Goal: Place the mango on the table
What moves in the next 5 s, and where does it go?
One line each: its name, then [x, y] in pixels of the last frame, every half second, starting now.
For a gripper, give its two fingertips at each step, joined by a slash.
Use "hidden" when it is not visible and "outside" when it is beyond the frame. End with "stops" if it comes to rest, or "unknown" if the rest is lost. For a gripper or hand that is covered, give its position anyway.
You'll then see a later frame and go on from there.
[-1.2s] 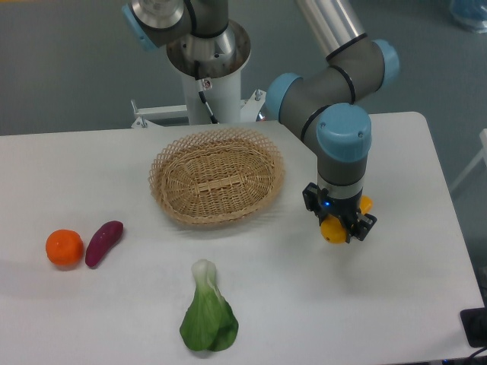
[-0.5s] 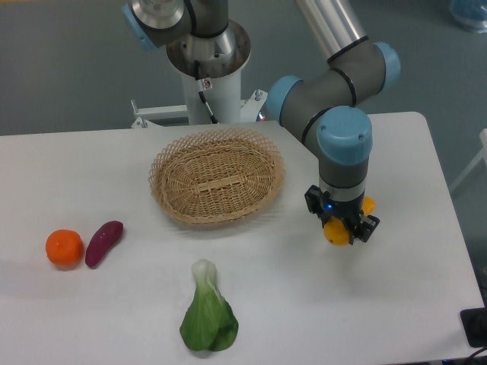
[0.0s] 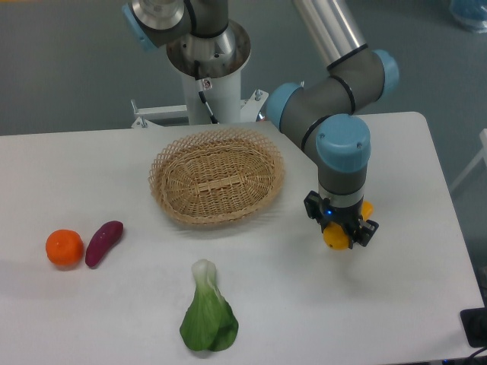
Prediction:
yellow mango: [346, 226] [332, 237] [317, 249] [298, 260] [277, 267] stops
gripper: [347, 241]/[327, 230] [349, 254]/[328, 244] [328, 267]/[306, 256] [301, 277]/[279, 265] [278, 284]/[253, 269] [278, 286]/[243, 265] [313, 279]/[274, 260] [346, 260]/[306, 242] [367, 239]/[328, 217] [379, 230]/[340, 206] [378, 229]/[340, 205]

